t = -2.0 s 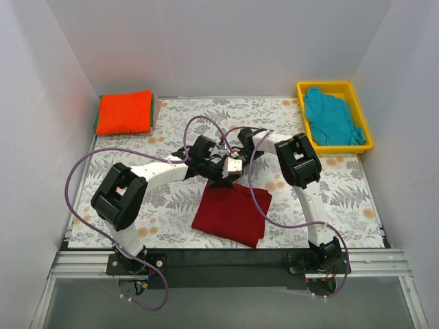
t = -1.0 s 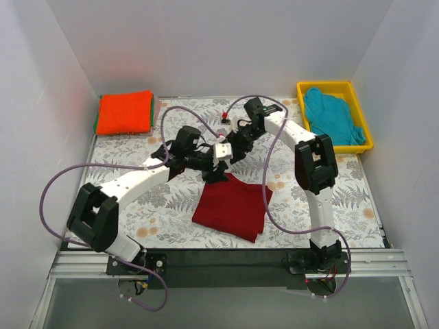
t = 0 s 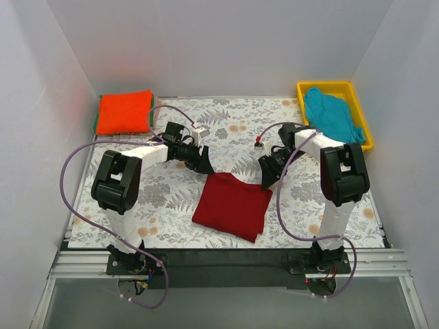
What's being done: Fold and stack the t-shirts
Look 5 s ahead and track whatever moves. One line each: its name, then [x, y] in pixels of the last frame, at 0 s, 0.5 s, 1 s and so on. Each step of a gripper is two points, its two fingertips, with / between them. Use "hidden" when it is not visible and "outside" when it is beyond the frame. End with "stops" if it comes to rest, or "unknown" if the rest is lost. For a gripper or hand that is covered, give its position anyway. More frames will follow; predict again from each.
dark red t-shirt: [232, 207] [232, 207] [234, 203] [234, 189] [233, 184] [233, 184] [230, 180] stops
robot's left gripper: [208, 169]/[214, 173] [213, 169]/[214, 169] [214, 170]/[214, 170] [200, 162]/[201, 162] [194, 171]/[201, 168] [204, 200]/[209, 198] [199, 193]/[199, 193] [193, 173]/[198, 171] [205, 156]/[209, 152] [215, 160]/[219, 158] [217, 187]/[221, 184]
robot's right gripper: [262, 189]/[266, 186] [264, 190]/[264, 190] [273, 200]/[273, 200] [261, 165]/[263, 164] [263, 174]/[268, 172] [261, 198]/[264, 197] [262, 194]/[262, 194] [258, 170]/[264, 166] [244, 161]/[245, 161] [242, 159]/[243, 158] [240, 191]/[240, 191]

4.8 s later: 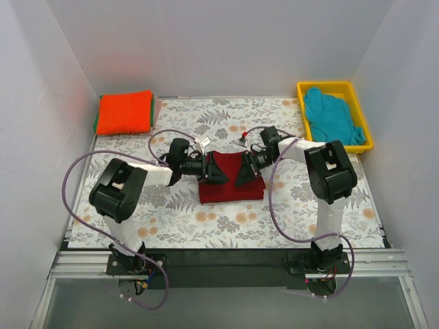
dark red t-shirt: [230, 178] [230, 178] [230, 178] [227, 178] [227, 178] [227, 178] [228, 177] [226, 177] [224, 177] [220, 177] [200, 154]
robot's left gripper: [225, 182]/[229, 179] [216, 187]/[220, 185] [219, 201]/[223, 199] [185, 165]/[192, 165] [149, 167]/[159, 156] [150, 180]/[161, 167] [180, 184]/[189, 169] [197, 182]/[205, 169] [201, 175]/[206, 166] [203, 170]/[204, 169] [183, 143]/[185, 143]
robot's right gripper: [234, 184]/[235, 184] [239, 188]/[239, 188] [245, 204]/[245, 204] [239, 175]/[240, 172] [199, 201]/[201, 195] [199, 199]/[199, 199] [197, 191]/[197, 191] [197, 189]/[197, 189] [191, 183]/[191, 183] [189, 181]/[189, 180] [216, 163]/[228, 147]

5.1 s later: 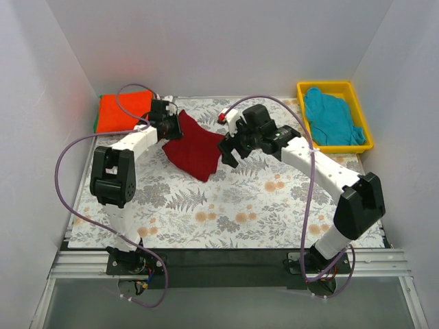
dark red t-shirt: [194, 147] [164, 109] [160, 103] [158, 101] [153, 96] [142, 95] [137, 100] [135, 105] [132, 108] [128, 109] [128, 109]
robot's left gripper: [180, 135]/[182, 135] [157, 96]/[160, 96] [153, 88]/[156, 89] [152, 85]/[154, 86] [147, 80]/[150, 80] [134, 80]/[136, 80] [124, 86]/[127, 86] [117, 93]/[119, 94] [113, 98]/[115, 99] [93, 86]/[109, 88] [88, 78]/[112, 79]
robot's right gripper: [222, 161]/[234, 144] [238, 166]/[251, 151] [237, 167]/[250, 151] [237, 167]/[250, 152] [237, 169]/[249, 154] [236, 169]/[248, 154] [235, 169]/[248, 155] [235, 171]/[247, 157] [235, 173]/[247, 159] [237, 170]/[249, 156] [262, 151]/[278, 139]

